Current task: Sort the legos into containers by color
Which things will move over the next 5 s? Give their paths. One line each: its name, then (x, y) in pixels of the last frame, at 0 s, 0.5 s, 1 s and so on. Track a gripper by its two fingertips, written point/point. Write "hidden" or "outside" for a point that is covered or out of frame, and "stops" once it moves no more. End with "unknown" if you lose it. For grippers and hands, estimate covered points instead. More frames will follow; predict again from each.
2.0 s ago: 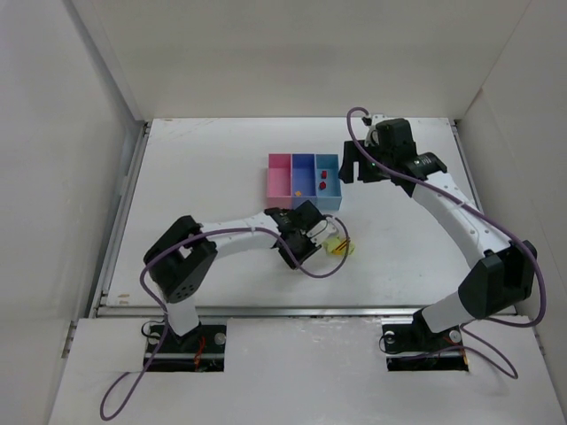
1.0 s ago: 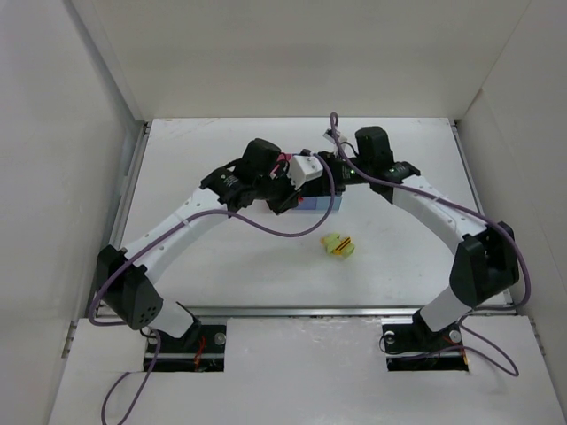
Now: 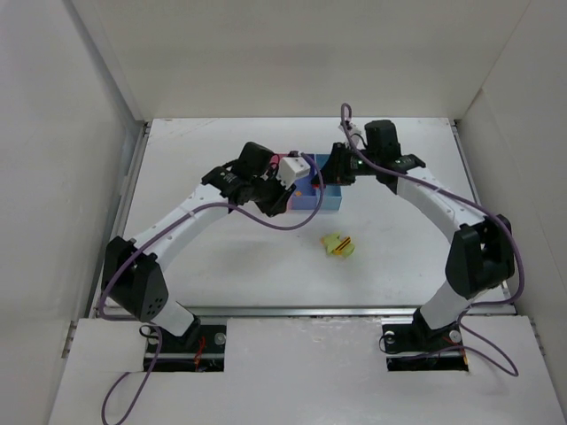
small red lego: (315, 185) (331, 167) (330, 175) (329, 184) (329, 188) (329, 188) (329, 188) (329, 188) hidden hidden hidden
yellow lego with black stripes: (342, 245) (342, 245) (342, 245) (342, 245) (342, 245) (342, 245) (342, 245) (342, 245) (342, 245) (340, 245) (324, 224)
lime green studded lego: (333, 238) (333, 238) (333, 238) (333, 238) (333, 238) (333, 238) (333, 238) (333, 238) (333, 238) (333, 238) (316, 215)
lime green curved lego: (331, 244) (331, 244) (331, 244) (331, 244) (331, 244) (331, 244) (331, 244) (331, 244) (332, 243) (331, 241) (315, 220)
small yellow-orange lego: (323, 240) (323, 240) (323, 240) (323, 240) (323, 240) (323, 240) (323, 240) (323, 240) (324, 237) (324, 234) (307, 213)
robot's left gripper: (283, 206)/(286, 210) (281, 208)/(284, 212) (289, 201)/(293, 204) (301, 181)/(305, 184) (297, 171)/(312, 182) (282, 168)/(297, 184) (276, 194)/(291, 210) (271, 194)/(287, 210) (269, 195)/(285, 212) (268, 196)/(284, 212) (267, 205)/(283, 234)
robot's right gripper: (311, 181)/(313, 182) (328, 164)/(331, 164) (322, 167)/(340, 166) (338, 145)/(358, 146) (340, 148)/(362, 149) (354, 196)/(381, 197) (330, 245)/(356, 238) (336, 257)/(359, 248) (341, 252)/(355, 246) (342, 251)/(352, 246) (337, 224)/(346, 218)

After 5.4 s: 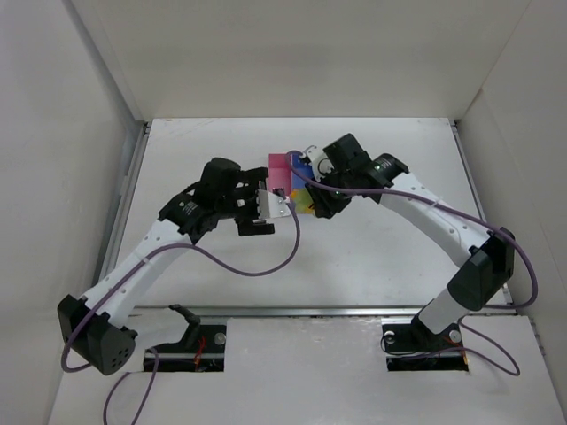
yellow lego with black stripes: (309, 206) (304, 212) (299, 214) (296, 213) (292, 217) (290, 218) (295, 234) (298, 239) stops
lime green square lego: hidden (308, 217) (303, 220) (300, 219) (295, 224) (294, 225) (299, 239) (303, 243) stops
lime green studded lego: (301, 196) (296, 199) (292, 203) (288, 202) (284, 206) (282, 208) (275, 210) (270, 218) hidden hidden hidden
lime green curved lego: (300, 202) (295, 207) (291, 211) (287, 208) (283, 212) (280, 212) (272, 213) (267, 220) hidden hidden hidden
small yellow-orange lego: (292, 196) (286, 202) hidden (278, 202) hidden (271, 208) (266, 210) hidden hidden hidden hidden
robot's left gripper: (263, 184)/(267, 221) (275, 186)/(270, 212) (286, 193)/(277, 206) (290, 206)/(280, 217) (291, 208)/(283, 217) (288, 211)/(283, 216) (284, 217)/(278, 223) (277, 217)/(272, 222) (269, 248)/(264, 256) (266, 252)/(265, 262) (265, 249)/(263, 266)
robot's right gripper: (317, 214)/(324, 207) (310, 220)/(317, 213) (304, 224)/(310, 217) (301, 221)/(307, 215) (297, 227)/(302, 221) (296, 229)/(301, 222) (299, 240)/(305, 234) (307, 247)/(313, 241) (309, 244)/(315, 238) stops

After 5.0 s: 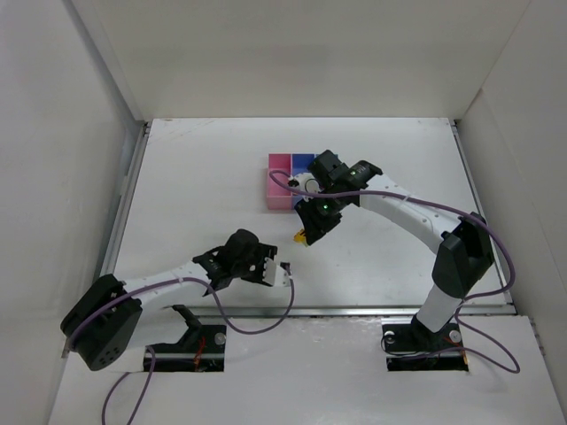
yellow lego with black stripes: (300, 236) (300, 236) (295, 232) (291, 230) (288, 229) (287, 230) (269, 221) (254, 195) hidden hidden hidden
lime green square lego: (306, 241) (306, 241) (300, 237) (296, 234) (292, 231) (291, 232) (297, 245) (308, 194) hidden hidden (281, 179)
robot's left gripper: (265, 249)/(263, 266) (263, 240)/(260, 272) (274, 211)/(266, 239) (287, 215)/(277, 232) (287, 221)/(282, 228) (285, 224)/(280, 229) (265, 225)/(258, 230) (254, 200)/(252, 209) (207, 184)/(215, 191) (209, 186)/(218, 192) (209, 179)/(218, 185)
robot's right gripper: (309, 242)/(316, 237) (309, 243)/(316, 237) (303, 240)/(310, 235) (297, 236)/(303, 232) (291, 231)/(298, 228) (289, 233)/(296, 229) (299, 251)/(306, 248) (315, 200)/(324, 197) (289, 161)/(299, 159) (281, 166)/(290, 163) (278, 173)/(288, 170)

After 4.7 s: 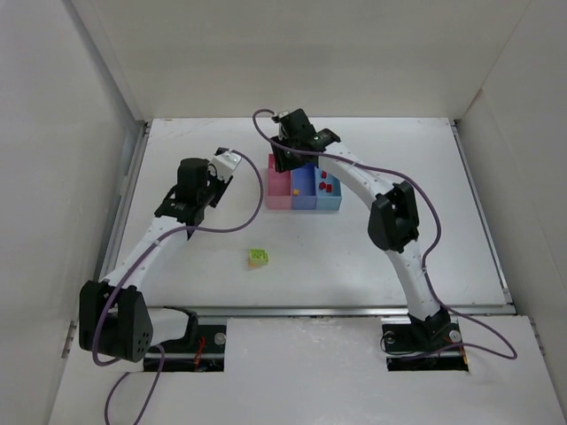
robot's left gripper: (208, 182)/(217, 187) (210, 177)/(219, 183) (217, 173)/(225, 179) (265, 156)/(271, 164) (287, 162)/(293, 170) (292, 167)/(297, 175) (301, 163)/(306, 171) (297, 163)/(309, 181) (286, 133)/(303, 164) (268, 240)/(263, 272) (264, 251)/(262, 269)
robot's right gripper: (278, 169)/(287, 166) (274, 174)/(291, 168) (273, 155)/(294, 150) (344, 145)/(369, 145) (362, 151)/(389, 153) (362, 153)/(389, 155) (362, 154)/(389, 156) (363, 154)/(390, 155) (361, 161)/(387, 162) (336, 177)/(363, 173) (343, 180)/(372, 177)

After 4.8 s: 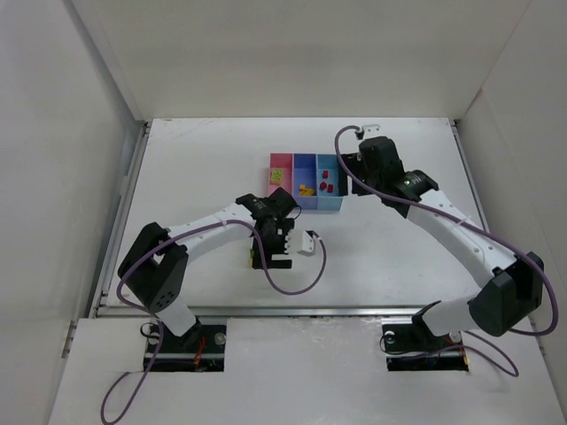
lime green studded lego: (259, 255) hidden hidden (288, 180) (294, 168) (295, 172) (297, 177) (299, 174) (282, 155) hidden hidden
lime green curved lego: (258, 259) (258, 259) (265, 239) (290, 185) (299, 168) (300, 173) (302, 179) (304, 177) (309, 184) (317, 186) (322, 185)
small yellow-orange lego: (253, 264) (253, 262) (261, 242) (288, 196) (299, 178) (300, 184) (301, 190) hidden hidden hidden hidden
robot's left gripper: (269, 242)/(266, 269) (263, 253)/(262, 263) (270, 233)/(271, 242) (286, 175)/(290, 182) (296, 159)/(299, 163) (293, 160)/(296, 165) (298, 170)/(300, 177) (302, 170)/(303, 176) (284, 154)/(288, 159) (283, 157)/(289, 161) (274, 169)/(282, 172)
robot's right gripper: (340, 183)/(368, 179) (344, 180)/(372, 177) (342, 183)/(371, 178) (313, 185)/(332, 172) (300, 189)/(309, 180) (303, 189)/(315, 177) (302, 188)/(311, 173) (296, 186)/(300, 178) (301, 191)/(306, 185) (313, 191)/(320, 186) (318, 188)/(326, 183)

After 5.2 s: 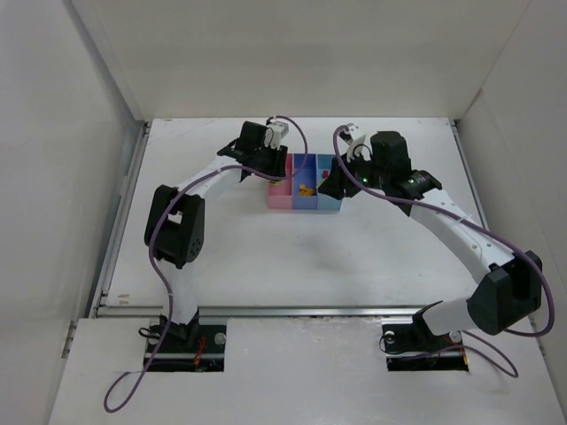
lime green curved lego: (322, 185) (320, 195) (303, 241) (299, 238) (299, 238) (299, 238) (299, 238) (299, 238) (300, 238) hidden hidden
small yellow-orange lego: hidden hidden (307, 243) (301, 243) (301, 243) (301, 243) (301, 243) (302, 243) (303, 242) hidden (306, 192)
robot's left gripper: (275, 172)/(285, 176) (272, 170)/(291, 176) (221, 151)/(244, 158) (207, 172)/(231, 179) (223, 173)/(244, 189) (300, 225)/(290, 257) (305, 226)/(293, 254) (302, 229)/(297, 245) (299, 224)/(298, 234) (298, 181)/(303, 191) (298, 187)/(303, 197)
robot's right gripper: (319, 188)/(326, 183) (321, 193)/(328, 188) (305, 247)/(313, 241) (296, 252)/(312, 237) (300, 243)/(320, 228) (335, 215)/(359, 209) (338, 224)/(362, 217) (338, 222)/(361, 215) (337, 222)/(357, 216) (315, 198)/(325, 199) (309, 192)/(317, 195)

